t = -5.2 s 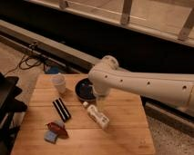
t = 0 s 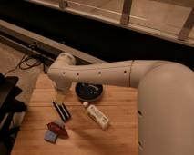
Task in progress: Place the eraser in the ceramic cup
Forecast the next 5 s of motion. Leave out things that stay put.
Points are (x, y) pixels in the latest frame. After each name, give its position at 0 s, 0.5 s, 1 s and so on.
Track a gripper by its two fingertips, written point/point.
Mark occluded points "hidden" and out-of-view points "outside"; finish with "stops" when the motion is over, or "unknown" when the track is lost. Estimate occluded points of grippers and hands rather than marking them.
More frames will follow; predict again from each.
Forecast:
black eraser with white stripes: (62, 110) (62, 109) (62, 108) (62, 107) (62, 106) (62, 105) (61, 104) (61, 103) (61, 102) (61, 101) (61, 100)
robot's right gripper: (62, 103)/(67, 84) (56, 106)/(65, 87) (53, 106)/(62, 88) (54, 109)/(65, 94) (53, 112)/(65, 97) (54, 113)/(65, 98) (56, 117)/(67, 103) (60, 112)/(65, 106) (61, 110)/(64, 107) (62, 109)/(63, 108) (59, 104)/(60, 102)

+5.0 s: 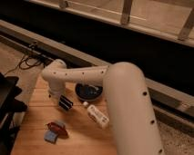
black eraser with white stripes: (61, 100) (60, 95) (59, 90) (58, 85) (57, 79) (56, 74) (55, 69) (54, 64) (54, 61) stops
robot's right gripper: (59, 104)/(60, 102) (56, 95)/(57, 94) (55, 86)/(56, 85) (58, 77)/(59, 76) (51, 72)/(52, 70) (49, 68)/(50, 67) (50, 66)/(51, 65) (51, 64)/(52, 63) (51, 64)/(52, 63) (51, 65)/(51, 63) (50, 66)/(51, 63)

